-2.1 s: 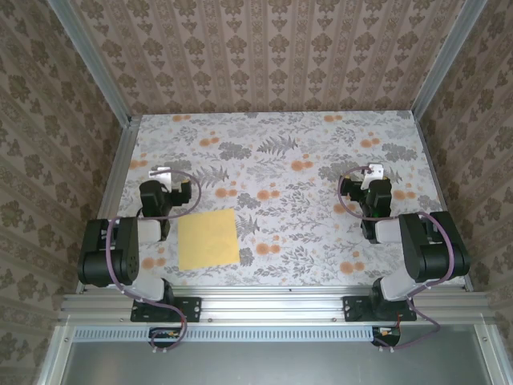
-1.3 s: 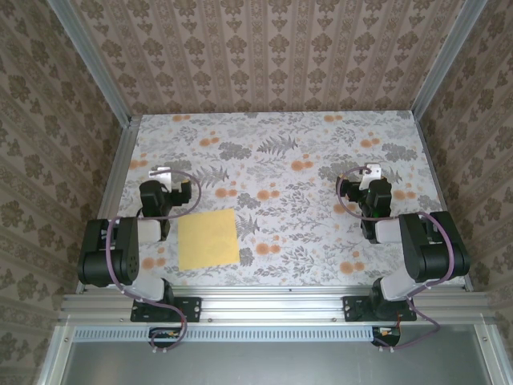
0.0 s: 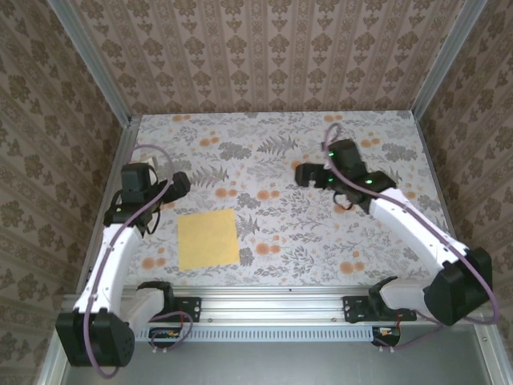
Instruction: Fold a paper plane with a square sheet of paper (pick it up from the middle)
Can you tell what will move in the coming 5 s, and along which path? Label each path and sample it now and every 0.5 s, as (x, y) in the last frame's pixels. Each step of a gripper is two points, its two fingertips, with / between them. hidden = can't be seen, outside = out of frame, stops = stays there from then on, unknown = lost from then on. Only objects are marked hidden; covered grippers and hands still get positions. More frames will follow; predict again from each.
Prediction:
yellow paper sheet: (208, 239) (208, 239) (208, 239) (209, 239) (237, 225) (261, 213) (261, 213) (261, 213) (261, 213) (261, 211) (250, 206)
robot's left gripper: (155, 190)/(182, 180) (151, 216)/(177, 203) (151, 220)/(177, 206) (150, 222)/(176, 207) (146, 225)/(173, 209) (146, 225)/(173, 209) (147, 225)/(173, 209) (148, 225)/(174, 210) (148, 225)/(174, 210) (154, 225)/(179, 210) (192, 227)/(210, 214)
robot's right gripper: (300, 173)/(328, 174) (235, 224)/(260, 208) (229, 236)/(250, 216) (230, 241)/(250, 221) (260, 225)/(281, 207) (272, 204)/(297, 190) (255, 212)/(283, 207) (252, 217)/(279, 214) (253, 218)/(277, 217) (260, 217)/(271, 217) (251, 210)/(257, 212)

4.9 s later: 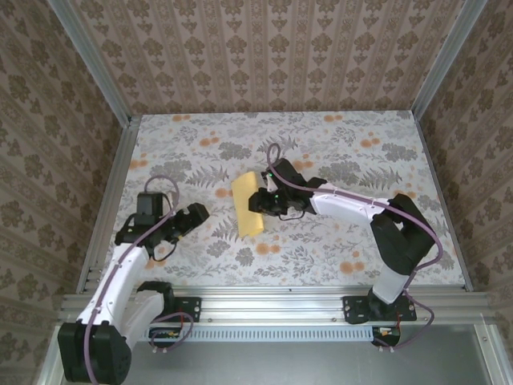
yellow paper sheet: (248, 205) (257, 219) (260, 222) (261, 223) (265, 223) (271, 223) stops
robot's left gripper: (188, 228)/(206, 214) (224, 228)/(235, 222) (249, 215)/(252, 213) (250, 221)/(250, 221) (254, 220)/(254, 220) (258, 217)/(259, 216) (246, 214)/(253, 211) (235, 217)/(245, 213) (242, 215)/(251, 211) (251, 219)/(258, 215) (258, 217)/(263, 215)
robot's right gripper: (250, 208)/(256, 210) (260, 222)/(265, 224) (262, 225)/(268, 228) (265, 225)/(275, 229) (269, 218)/(285, 219) (273, 226)/(287, 226) (280, 228)/(290, 226) stops

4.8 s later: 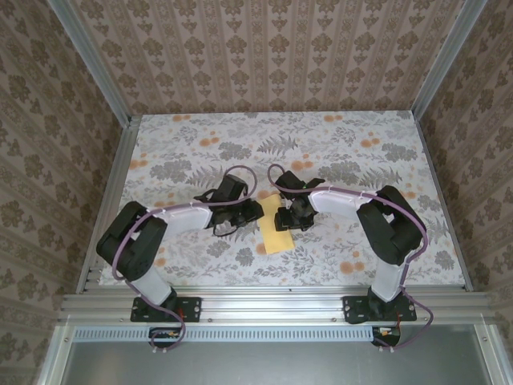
robot's right gripper: (281, 229)/(294, 228) (281, 229)/(294, 228) (281, 230)/(294, 228) (281, 230)/(294, 229) (281, 230)/(294, 229) (279, 229)/(293, 227) (274, 214)/(279, 214) (276, 221)/(279, 222) (278, 225)/(281, 225) (283, 237)/(286, 238) (288, 245)/(291, 246)

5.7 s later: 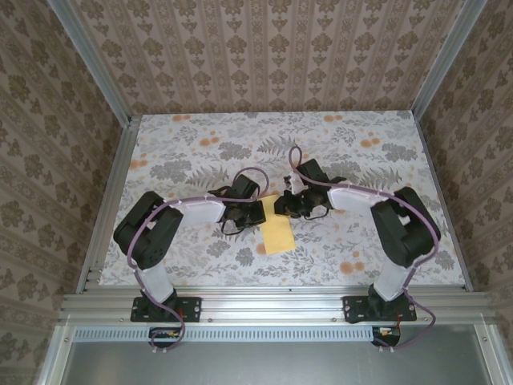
robot's left gripper: (261, 221)/(262, 221) (261, 221)/(262, 221) (261, 221)/(262, 221) (262, 221)/(262, 221) (262, 221)/(262, 221) (261, 221)/(261, 221) (260, 221)/(261, 221) (260, 220)/(262, 220) (279, 202)/(281, 202) (282, 207)/(283, 206) (282, 207)/(283, 207)
robot's right gripper: (274, 213)/(277, 214) (277, 209)/(279, 210) (272, 198)/(275, 200) (273, 195)/(276, 197) (277, 196)/(279, 197) (286, 208)/(288, 209) (285, 222)/(287, 223) stops

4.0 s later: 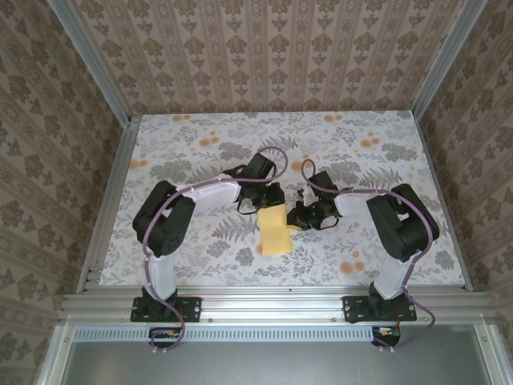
robot's left gripper: (279, 202)/(282, 202) (282, 207)/(283, 206) (282, 207)/(283, 207) (282, 207)/(282, 207) (281, 206)/(282, 206) (282, 207)/(282, 207) (282, 207)/(283, 207) (282, 207)/(282, 206) (282, 207)/(283, 206) (260, 190)/(274, 186) (202, 230)/(224, 218)
robot's right gripper: (286, 225)/(287, 226) (285, 225)/(287, 226) (283, 224)/(284, 225) (283, 233)/(284, 234) (285, 253)/(287, 254) (284, 225)/(286, 226) (282, 220)/(284, 221) (286, 235)/(287, 235) (292, 251)/(294, 252) (285, 230)/(291, 230) (274, 247)/(282, 247)

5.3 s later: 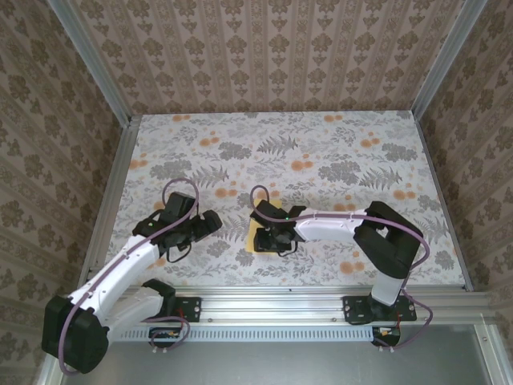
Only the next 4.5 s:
robot's left gripper: (193, 237)/(215, 223) (201, 240)/(223, 227) (221, 240)/(239, 231) (238, 248)/(254, 239) (245, 246)/(260, 238) (245, 248)/(262, 240) (250, 244)/(262, 238) (250, 241)/(253, 240) (249, 239)/(251, 238) (254, 233)/(261, 230)
robot's right gripper: (260, 247)/(269, 248) (263, 219)/(274, 220) (269, 218)/(279, 218) (269, 217)/(280, 218) (270, 217)/(279, 218) (270, 217)/(279, 219) (270, 218)/(279, 219) (267, 216)/(275, 218) (267, 222)/(273, 223) (266, 223)/(272, 224)

